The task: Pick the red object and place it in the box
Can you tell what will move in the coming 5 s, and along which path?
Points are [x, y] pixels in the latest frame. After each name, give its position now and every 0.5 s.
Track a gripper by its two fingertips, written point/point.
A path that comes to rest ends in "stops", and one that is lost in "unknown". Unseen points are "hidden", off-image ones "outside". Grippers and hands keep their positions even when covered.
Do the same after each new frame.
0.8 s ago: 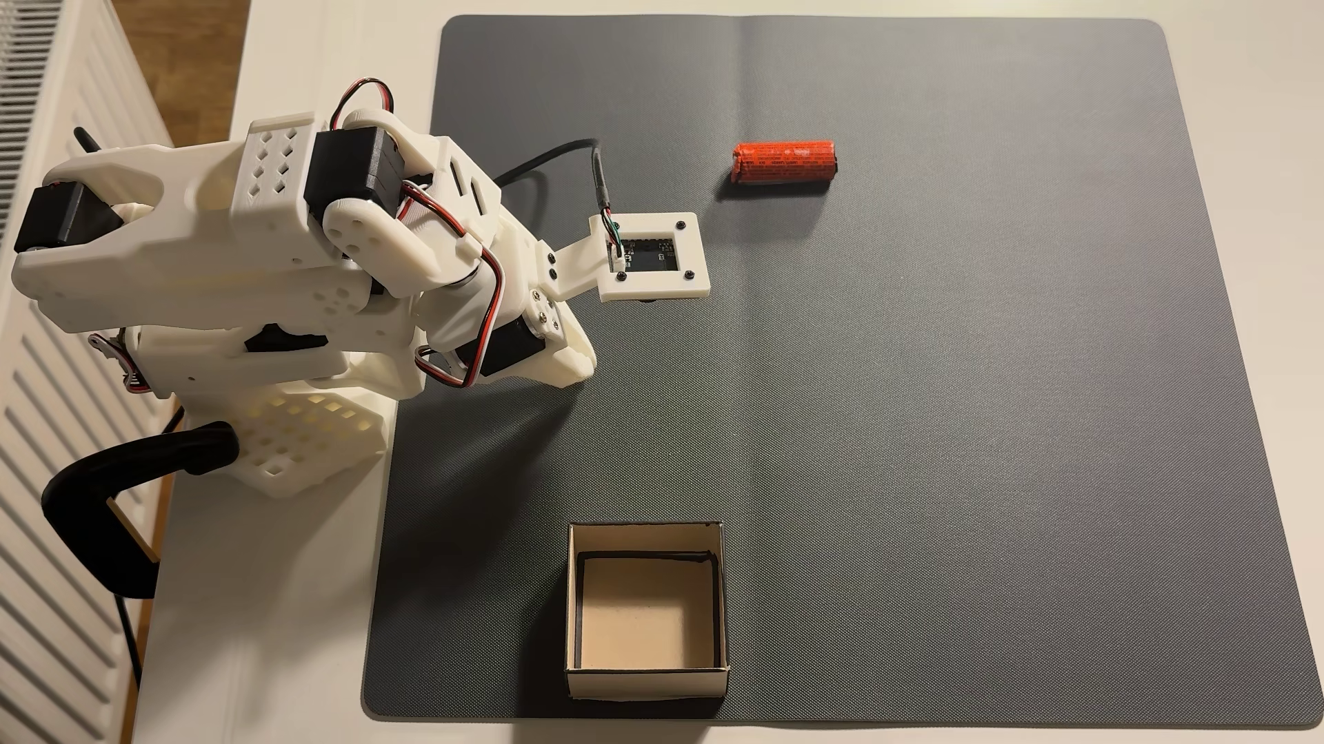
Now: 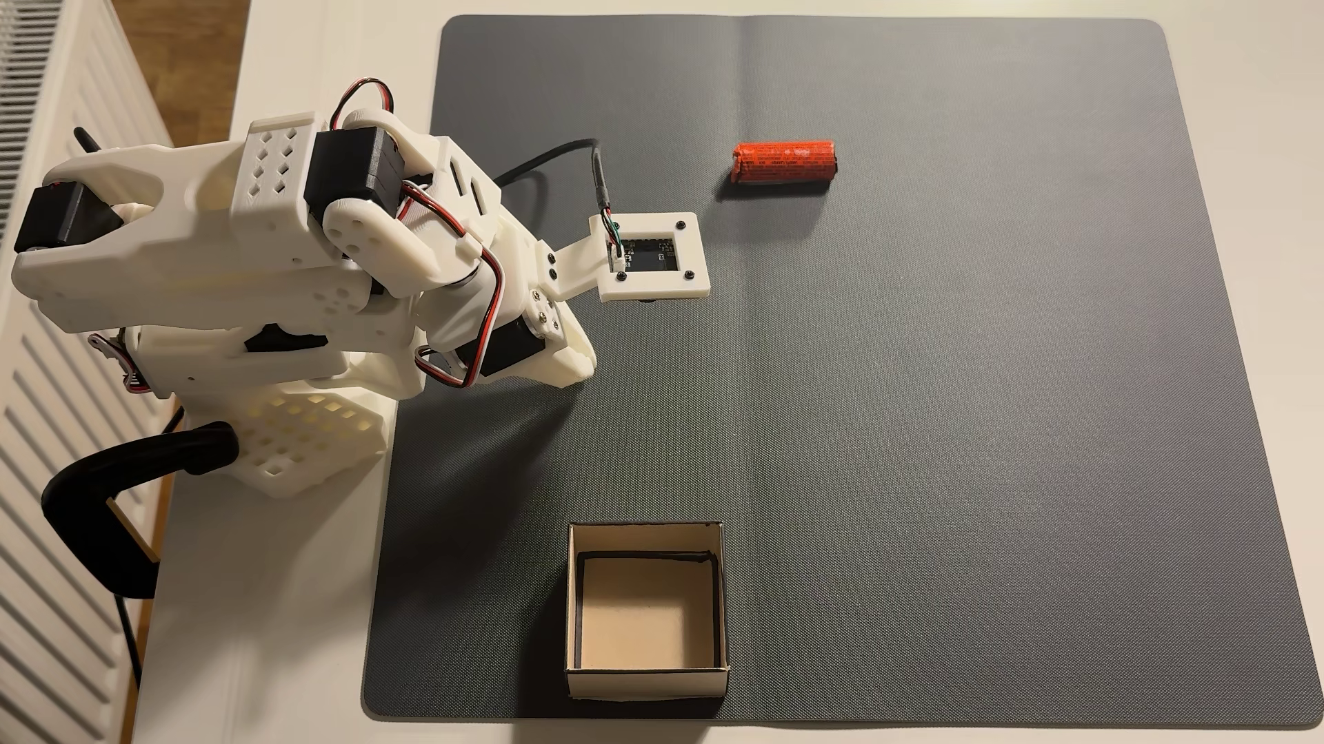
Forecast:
gripper: [626, 380]/[626, 380] [626, 380]/[626, 380] [627, 381]/[627, 381] [748, 251]/[748, 251] [765, 133]/[765, 133] [767, 147]/[735, 162] [817, 108]/[746, 129] [799, 133]/[726, 153] [811, 139]/[740, 159] [808, 146]/[786, 152] [830, 164]/[809, 170]

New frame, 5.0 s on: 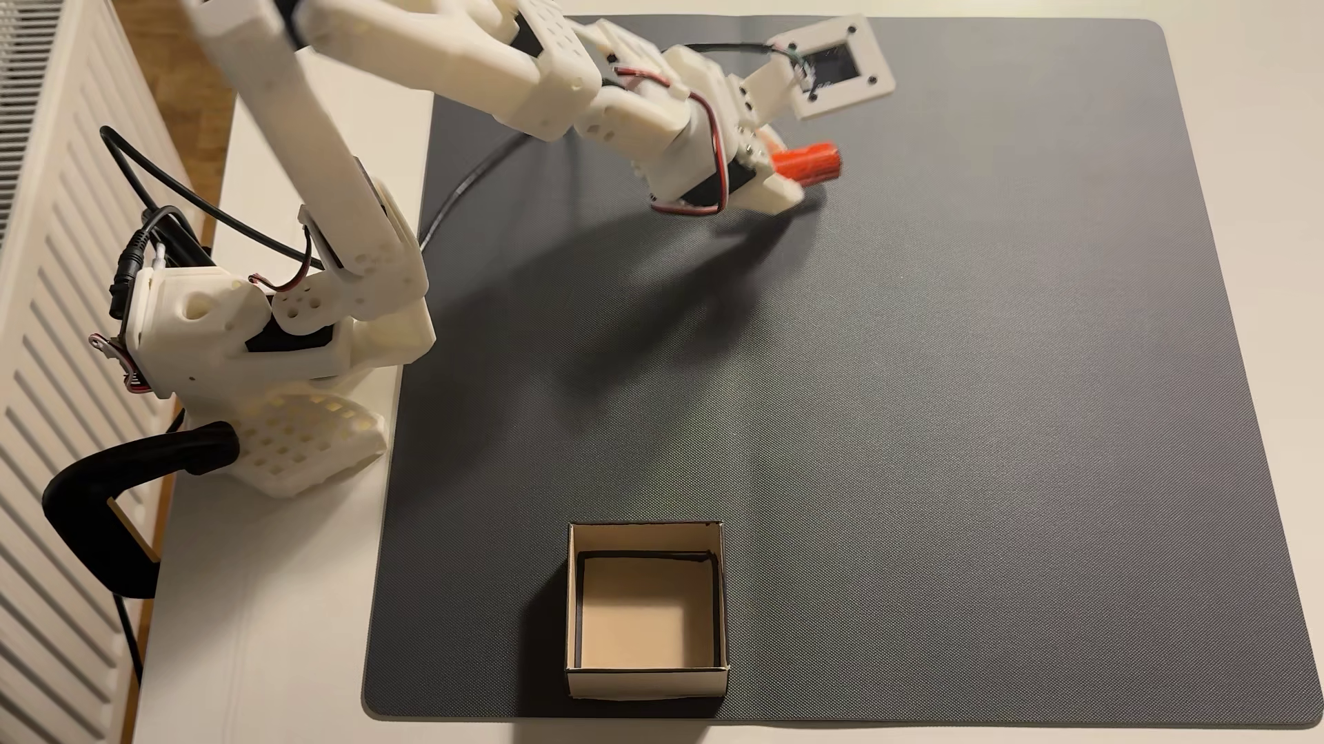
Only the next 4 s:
red cylindrical battery: [790, 165] [761, 303] [705, 423] [674, 472] [651, 509] [645, 584] [643, 603] stops
gripper: [830, 164]/[809, 170] [842, 257]/[822, 269] [727, 442]/[712, 449] [698, 494]/[683, 500] [681, 518]/[667, 523] [683, 522]/[658, 529] [757, 338]/[757, 338] [722, 344]/[722, 344] [635, 385]/[635, 385]

